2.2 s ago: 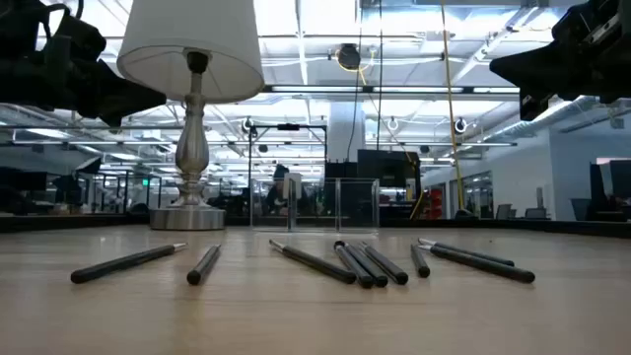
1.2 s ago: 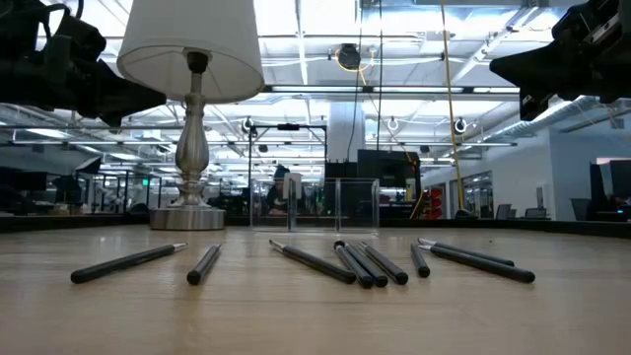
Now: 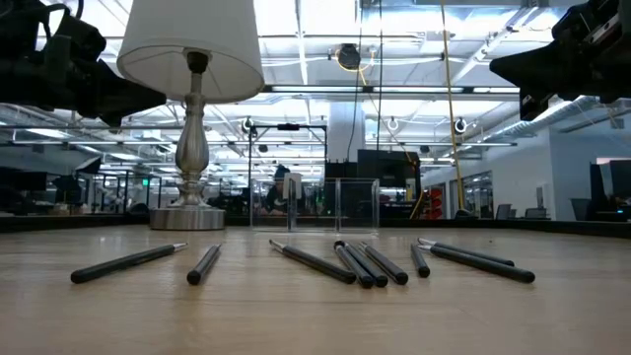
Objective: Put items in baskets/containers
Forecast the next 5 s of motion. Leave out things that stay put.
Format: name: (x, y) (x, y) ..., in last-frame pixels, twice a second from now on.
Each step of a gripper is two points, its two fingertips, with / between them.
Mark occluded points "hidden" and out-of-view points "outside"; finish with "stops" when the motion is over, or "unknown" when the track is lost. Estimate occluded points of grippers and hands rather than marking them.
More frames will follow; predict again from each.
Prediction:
robot's right gripper: (498, 90)/(498, 90) (498, 90)/(498, 90) (498, 90)/(498, 90) (498, 90)/(498, 90) (498, 90)/(498, 90) (498, 90)/(498, 90) (498, 73)/(498, 73) (483, 54)/(483, 54) (427, 41)/(427, 41) (426, 102)/(428, 103) (419, 170)/(443, 173)

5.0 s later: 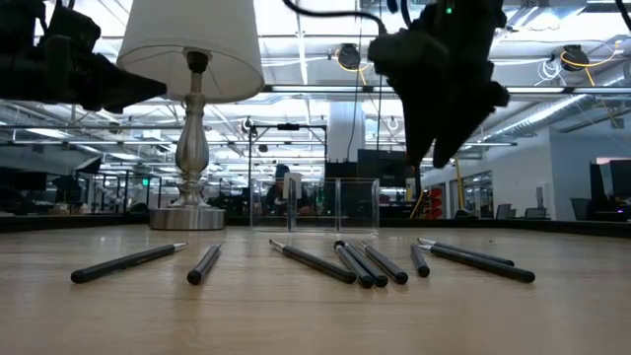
black-handled sculpting tool: (467, 252) (467, 252) (469, 253) (466, 252) (431, 187) (388, 106) (372, 127) (355, 149) (351, 168) (355, 185) (358, 195)
robot's right gripper: (419, 170)/(443, 173) (419, 214)/(448, 219) (415, 234)/(444, 238) (436, 265)/(458, 261) (446, 257)/(447, 257) (344, 63)/(344, 63) (346, 41)/(346, 41) (338, 113)/(338, 113) (341, 141)/(341, 141) (344, 156)/(345, 157) (341, 123)/(347, 127)

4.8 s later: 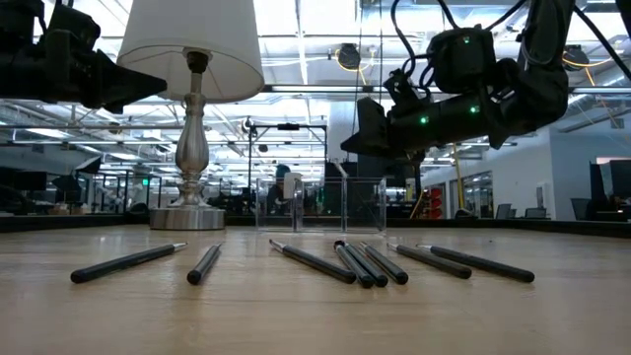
robot's left gripper: (167, 89)/(166, 87) (167, 88)/(166, 87) (168, 85)/(167, 84) (169, 88)/(168, 85) (165, 113)/(164, 109) (152, 135)/(150, 129) (171, 86)/(169, 82) (173, 2)/outside outside stops
robot's right gripper: (342, 151)/(346, 153) (365, 45)/(369, 52) (396, 81)/(397, 82) (441, 46)/(441, 46) (447, 74)/(447, 74) (448, 48)/(448, 48) (448, 31)/(448, 31) (436, 14)/(436, 14) (441, 104)/(441, 104) (435, 191)/(450, 195) (416, 231)/(440, 232)

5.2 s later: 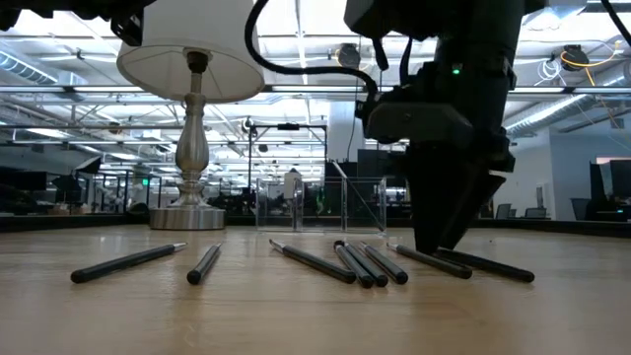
black-handled sculpting tool: (477, 262) (489, 257) (457, 206) (340, 50) (325, 66) (306, 60) (281, 65) (271, 64) (271, 57) (270, 56) (269, 68)
black-handled sculpting tool: (430, 260) (431, 260) (436, 259) (442, 258) stops
robot's left gripper: outside outside outside (175, 10)/(170, 5) (214, 18)/(213, 15) (270, 26)/(263, 15) (276, 11)/outside (277, 14)/outside (274, 7)/outside outside (274, 20)/(274, 20)
robot's right gripper: (427, 267)/(448, 263) (439, 271)/(442, 269) (388, 184)/(388, 184) (305, 27)/(305, 27) (311, 37)/(311, 37) (299, 34)/(299, 34) (266, 45)/(266, 45) (265, 30)/(265, 30) (266, 25)/(266, 25) (266, 22)/(266, 22) (268, 56)/(271, 57)

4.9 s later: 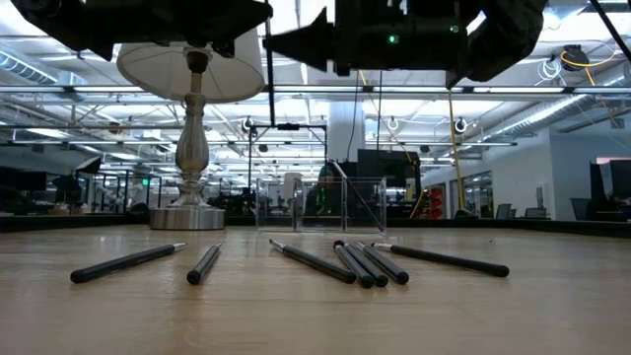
black-handled sculpting tool: (270, 64) (266, 85) (265, 101) (265, 118) (276, 146) (267, 146) (270, 165) (268, 170) (264, 180) (257, 181) (257, 181)
robot's left gripper: (273, 13)/(272, 13) (266, 50)/(266, 50) (263, 54)/(263, 54) (259, 77)/(259, 77) (273, 106)/(274, 106) (268, 113)/(268, 113) (271, 130)/(271, 130) (270, 135)/(270, 135) (266, 141)/(270, 139) (239, 44)/(242, 44) (210, 65)/(210, 65)
robot's right gripper: (266, 49)/(268, 50) (282, 41)/(287, 43) (286, 29)/(291, 32) (290, 36)/(295, 38) (290, 37)/(294, 39) (290, 40)/(295, 42) (291, 45)/(295, 46) (291, 45)/(295, 46) (291, 47)/(295, 48) (291, 47)/(295, 48) (299, 57)/(301, 57)

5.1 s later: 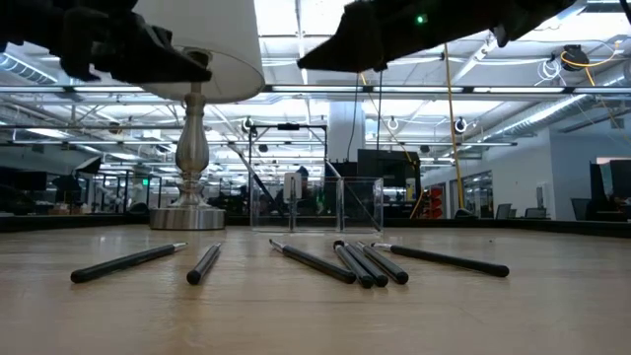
black-handled sculpting tool: (442, 258) (440, 258) (439, 258) (438, 258) (438, 258) (438, 258) (446, 255) (447, 229) (400, 123) (361, 38) (318, 76)
robot's left gripper: (212, 79)/(212, 79) (202, 89)/(202, 89) (204, 79)/(204, 80) (207, 79)/(204, 80) (208, 75)/(205, 76) (207, 77)/(204, 77) (206, 80)/(203, 80) (206, 81)/(203, 81) (204, 85)/(202, 86) (208, 86)/(206, 87) (212, 92)/(210, 92)
robot's right gripper: (302, 67)/(303, 67) (335, 60)/(335, 60) (369, 135)/(370, 137) (384, 199)/(404, 208) (382, 228)/(403, 237) (379, 275)/(400, 275) (437, 307)/(446, 297) (446, 303)/(446, 302) (374, 101)/(374, 102) (362, 24)/(362, 24) (293, 82)/(293, 82)

